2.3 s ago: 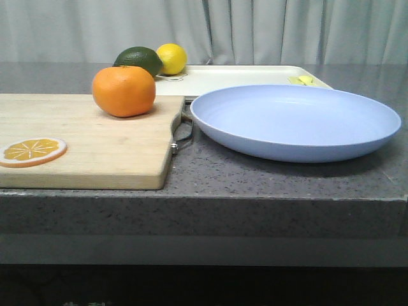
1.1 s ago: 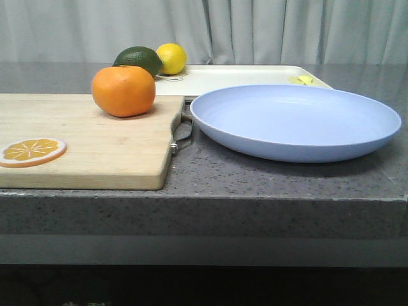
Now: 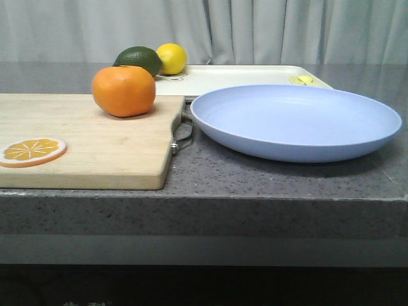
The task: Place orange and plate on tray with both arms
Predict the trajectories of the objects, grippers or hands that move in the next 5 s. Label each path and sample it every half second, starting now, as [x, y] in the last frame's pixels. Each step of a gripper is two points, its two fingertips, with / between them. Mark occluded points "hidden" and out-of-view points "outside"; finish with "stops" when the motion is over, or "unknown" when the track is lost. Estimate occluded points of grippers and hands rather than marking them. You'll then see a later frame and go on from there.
orange: [124, 91] [124, 91] [124, 91] [124, 91] [162, 78] [212, 60] [272, 81] [289, 97] [291, 102] stops
left gripper: outside outside [22, 42]/[96, 45] [79, 69]/[142, 74] [133, 67]/[197, 75] [183, 55]/[252, 65] [242, 77]/[313, 92] outside outside outside outside

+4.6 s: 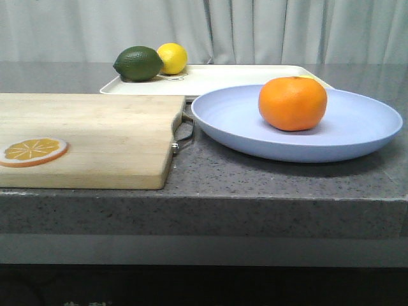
orange: [292, 103] [292, 103] [291, 103] [283, 100] [285, 107] [274, 62] [243, 47] [226, 58] [218, 67] stops
light blue plate: [296, 122] [296, 122] [295, 122] [287, 119] [294, 125] [281, 78] [246, 58] [228, 65] [225, 74] stops
right gripper: outside [382, 73]/[407, 96] [360, 102]/[399, 127] [356, 123]/[386, 141] [383, 130]/[401, 143] [364, 81]/[379, 88] [314, 61]/[322, 65] [285, 68]/[292, 72] [274, 54]/[293, 63] outside outside

